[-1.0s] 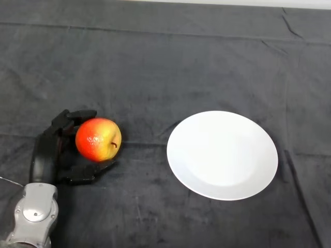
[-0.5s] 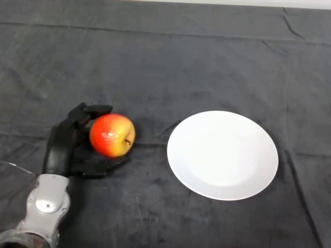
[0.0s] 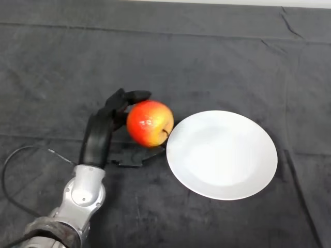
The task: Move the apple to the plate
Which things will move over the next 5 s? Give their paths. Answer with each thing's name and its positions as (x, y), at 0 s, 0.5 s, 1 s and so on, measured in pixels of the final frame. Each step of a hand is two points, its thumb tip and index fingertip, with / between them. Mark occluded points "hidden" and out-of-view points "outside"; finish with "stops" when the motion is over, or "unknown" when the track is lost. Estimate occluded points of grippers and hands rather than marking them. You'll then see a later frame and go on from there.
red and yellow apple: (150, 123) (189, 141) (220, 154) (221, 157) (215, 126) (201, 138) (217, 155) (213, 123) (216, 133) (195, 134) (214, 151)
black robot hand: (165, 148)/(151, 94) (198, 168)/(197, 109) (222, 184)/(234, 124) (222, 187)/(235, 128) (208, 185)/(206, 90) (148, 161)/(121, 51) (117, 159)/(65, 54) (71, 160)/(0, 65) (42, 153)/(0, 65) (5, 149)/(0, 67) outside

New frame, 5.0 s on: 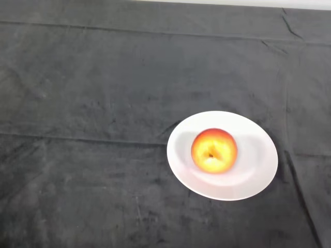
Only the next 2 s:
red and yellow apple: (214, 151) (206, 149) (198, 134) (197, 135) (199, 143)

